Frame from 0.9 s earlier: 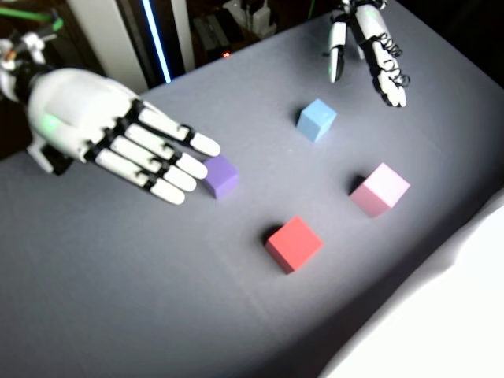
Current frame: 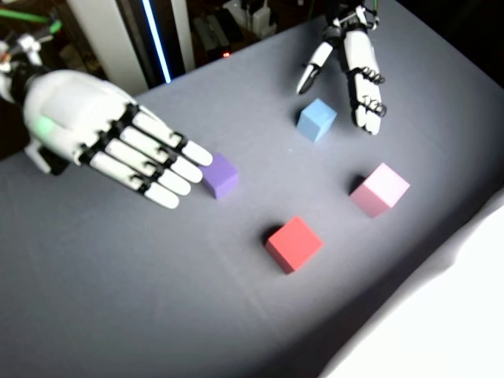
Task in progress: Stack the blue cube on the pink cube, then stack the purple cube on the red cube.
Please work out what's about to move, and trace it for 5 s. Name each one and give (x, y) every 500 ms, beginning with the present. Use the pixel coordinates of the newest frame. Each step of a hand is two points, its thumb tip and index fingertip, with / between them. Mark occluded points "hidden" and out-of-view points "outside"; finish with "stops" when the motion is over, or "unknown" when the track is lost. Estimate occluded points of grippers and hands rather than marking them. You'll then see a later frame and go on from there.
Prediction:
blue cube: (317, 120) (317, 120) (314, 115) (324, 106) (377, 129) (404, 150) (400, 157) (388, 185) stops
left robot hand: (170, 139)/(209, 161) (170, 140)/(207, 162) (169, 141)/(206, 164) (169, 140)/(206, 164) (169, 140)/(206, 164) (167, 143)/(203, 167) (168, 143)/(204, 167) (167, 143)/(203, 168) (169, 139)/(206, 161) (180, 142)/(222, 158) (194, 155)/(229, 169)
right robot hand: (299, 92)/(361, 125) (291, 107)/(335, 147) (295, 116)/(316, 141) (304, 108)/(325, 135) (353, 132)/(383, 161) (375, 152)/(409, 183) (372, 158)/(404, 189) (360, 160)/(415, 206) (358, 132)/(444, 169) (363, 81)/(427, 81) (359, 72)/(419, 73)

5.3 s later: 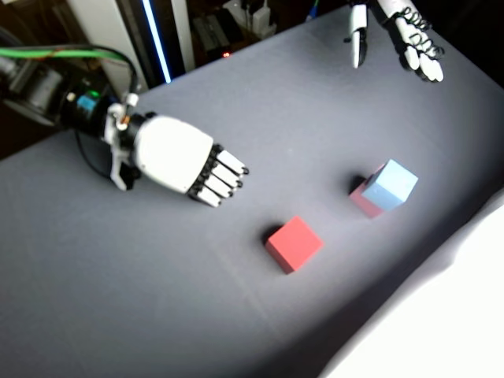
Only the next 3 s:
left robot hand: (203, 163)/(234, 176) (240, 169)/(274, 183) (281, 199)/(316, 213) (293, 219)/(337, 241) (290, 216)/(361, 251) (284, 188)/(379, 220) (249, 146)/(319, 170)
right robot hand: (356, 66)/(414, 68) (355, 64)/(412, 67) (352, 67)/(409, 72) (351, 70)/(406, 76) (347, 71)/(402, 77) (346, 73)/(402, 76) (346, 60)/(410, 63)

